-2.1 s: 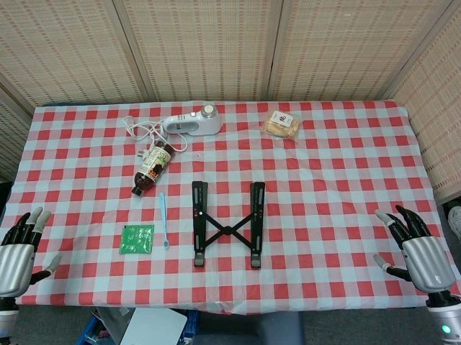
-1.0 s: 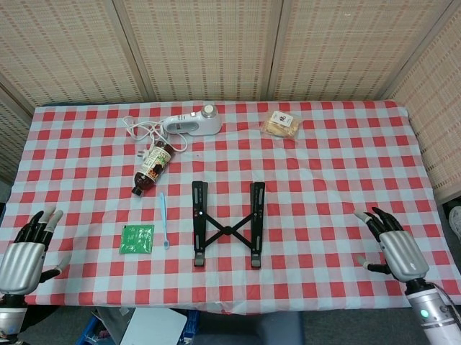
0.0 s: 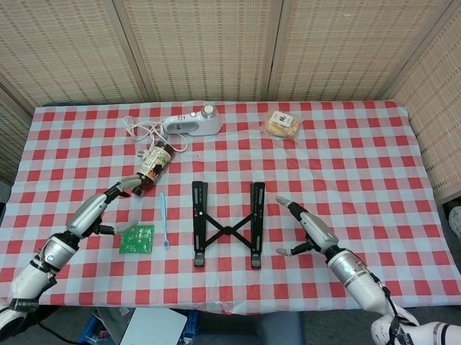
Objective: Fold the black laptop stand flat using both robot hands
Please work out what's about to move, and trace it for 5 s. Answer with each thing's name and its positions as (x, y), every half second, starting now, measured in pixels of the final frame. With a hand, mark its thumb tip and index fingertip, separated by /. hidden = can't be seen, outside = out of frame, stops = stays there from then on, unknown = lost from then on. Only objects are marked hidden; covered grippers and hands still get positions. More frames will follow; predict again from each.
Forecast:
black laptop stand: (228, 225) (218, 228) (206, 234) (206, 234) (204, 236) (199, 242) (196, 249) (195, 252) (195, 252) (197, 254) (198, 254)
left robot hand: (137, 221)/(140, 181) (152, 206)/(155, 173) (158, 202)/(163, 175) (175, 201)/(182, 188) (180, 204)/(190, 204) (166, 227)/(180, 227) (156, 258)/(171, 256) (156, 269)/(170, 265) (154, 267)/(169, 264) (154, 266)/(169, 262) (154, 269)/(168, 260)
right robot hand: (277, 251)/(277, 198) (254, 259)/(254, 205) (250, 259)/(248, 207) (250, 242)/(251, 192) (235, 242)/(234, 192) (234, 263)/(224, 211) (237, 288)/(220, 232) (231, 292)/(212, 238) (233, 301)/(216, 250) (233, 304)/(218, 254) (238, 302)/(222, 252)

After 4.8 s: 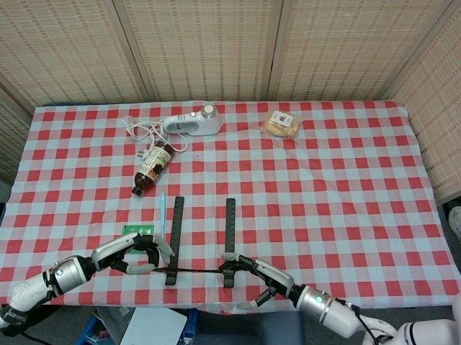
left robot hand: (154, 267)/(169, 262) (154, 272)/(167, 256) (148, 280)/(167, 247) (157, 280)/(168, 257) (165, 277)/(171, 263) (169, 274)/(172, 265) (167, 273)/(168, 266) (167, 273)/(167, 266) (166, 272)/(167, 264) (153, 270)/(163, 242) (136, 266)/(149, 227)
right robot hand: (237, 306)/(221, 256) (238, 297)/(223, 246) (240, 289)/(224, 233) (242, 286)/(227, 231) (243, 287)/(227, 232) (245, 288)/(229, 232) (244, 289)/(228, 234) (245, 290)/(228, 235) (245, 290)/(229, 235) (242, 292)/(225, 237) (226, 288)/(211, 235)

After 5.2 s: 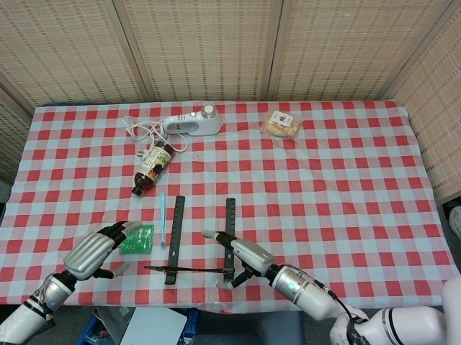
black laptop stand: (198, 254) (199, 247) (202, 240) (202, 241) (202, 241) (202, 241) (202, 241) (204, 241) stops
left robot hand: (129, 264)/(142, 224) (122, 254)/(134, 216) (128, 238)/(145, 203) (149, 226)/(172, 198) (161, 223)/(190, 199) (167, 223)/(200, 201) (170, 223)/(203, 202) (173, 226)/(206, 203) (172, 226)/(205, 203) (174, 227)/(207, 204) (177, 228)/(210, 204)
right robot hand: (217, 285)/(202, 233) (218, 249)/(215, 198) (232, 236)/(224, 185) (246, 249)/(219, 209) (248, 253)/(217, 223) (242, 252)/(214, 228) (240, 251)/(215, 229) (238, 250)/(213, 230) (237, 249)/(205, 232) (237, 249)/(202, 231) (236, 249)/(200, 231)

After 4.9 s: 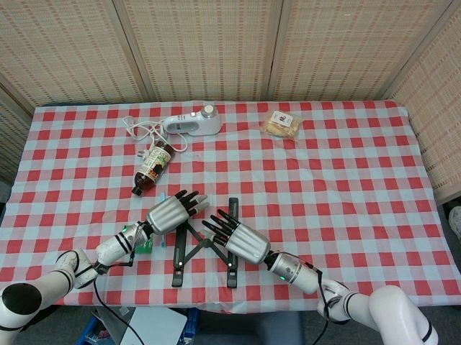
left robot hand: (176, 228)/(209, 204) (180, 229)/(212, 206) (181, 227)/(213, 203) (175, 224)/(205, 197) (145, 213)/(167, 177) (135, 213)/(153, 176) (130, 213)/(148, 176) stops
right robot hand: (237, 249)/(201, 231) (233, 249)/(196, 232) (229, 251)/(192, 234) (228, 254)/(188, 239) (228, 257)/(186, 252) (228, 254)/(183, 252) (227, 253)/(182, 253) (226, 252)/(181, 252) (223, 251)/(179, 252) (218, 250)/(192, 252) (217, 249)/(190, 250)

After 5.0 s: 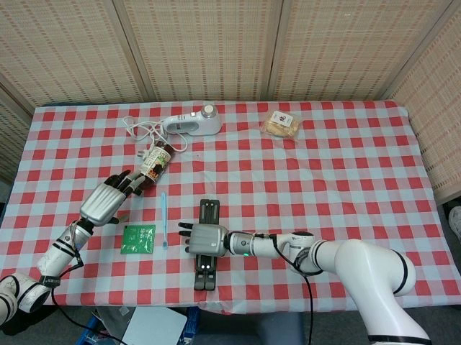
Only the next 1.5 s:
left robot hand: (129, 216)/(145, 178) (124, 213)/(138, 174) (97, 219)/(100, 175) (76, 226)/(72, 180)
right robot hand: (217, 249)/(190, 250) (212, 242)/(176, 237) (265, 227)/(240, 201) (321, 221)/(302, 183)

